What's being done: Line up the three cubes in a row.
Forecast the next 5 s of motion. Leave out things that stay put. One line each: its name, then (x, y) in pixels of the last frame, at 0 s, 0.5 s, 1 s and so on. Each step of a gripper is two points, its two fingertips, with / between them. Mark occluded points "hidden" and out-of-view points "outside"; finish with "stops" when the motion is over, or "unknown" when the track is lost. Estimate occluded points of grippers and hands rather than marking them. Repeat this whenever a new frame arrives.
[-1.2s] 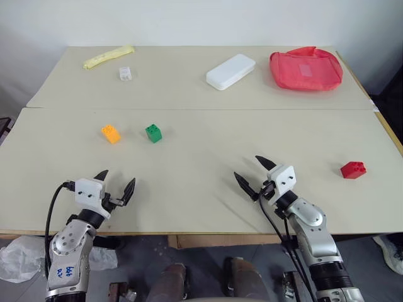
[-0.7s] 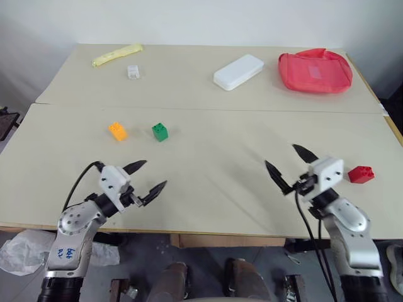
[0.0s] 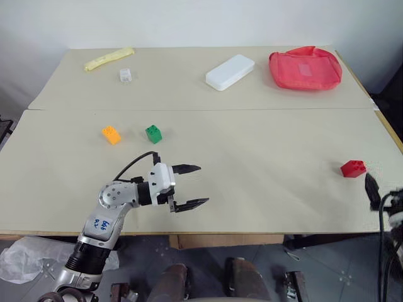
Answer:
red cube: (353, 169) (329, 167) (296, 164) (252, 162) (238, 168) stops
green cube: (154, 134) (155, 133) (155, 133) (158, 133) (158, 133) (157, 133) (161, 132) (160, 132) (166, 134) (186, 156) (196, 167)
orange cube: (111, 135) (113, 134) (113, 134) (115, 132) stops
left gripper: (201, 168)/(210, 199) (196, 169)/(205, 200) (190, 170)/(200, 199) (180, 166)/(193, 193) (156, 164)/(175, 186) (110, 176)/(135, 189) (94, 162)/(121, 171) (131, 143)/(153, 150) (160, 133)/(175, 140) (183, 153)/(188, 164) (193, 161)/(196, 175)
right gripper: (367, 173)/(402, 159) (331, 164)/(359, 152) (289, 167)/(304, 153) (244, 169)/(247, 154) (237, 171)/(236, 151) (239, 171)/(242, 141) (239, 179)/(251, 150) (242, 183)/(257, 154) (245, 185)/(262, 157) (249, 187)/(265, 160) (252, 194)/(269, 166)

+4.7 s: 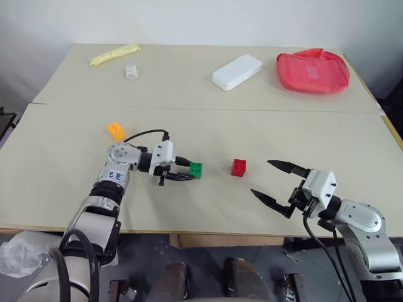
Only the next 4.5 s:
orange cube: (117, 131) (117, 131) (110, 133) (115, 132) (120, 131) (122, 131) (124, 132) (140, 142) (150, 155) (158, 165)
left gripper: (193, 164)/(195, 178) (193, 159)/(196, 172) (168, 157)/(173, 181) (89, 183)/(113, 190) (64, 176)/(94, 173) (88, 155)/(111, 153) (113, 133)/(128, 134) (135, 138)/(150, 143) (150, 149)/(158, 160) (161, 158)/(165, 172)
right gripper: (251, 189)/(266, 161) (253, 197)/(270, 169) (244, 195)/(258, 165) (226, 189)/(237, 156) (220, 189)/(229, 155) (221, 186)/(233, 154) (223, 183)/(237, 153) (227, 183)/(242, 153) (233, 184)/(248, 154) (237, 185)/(252, 155)

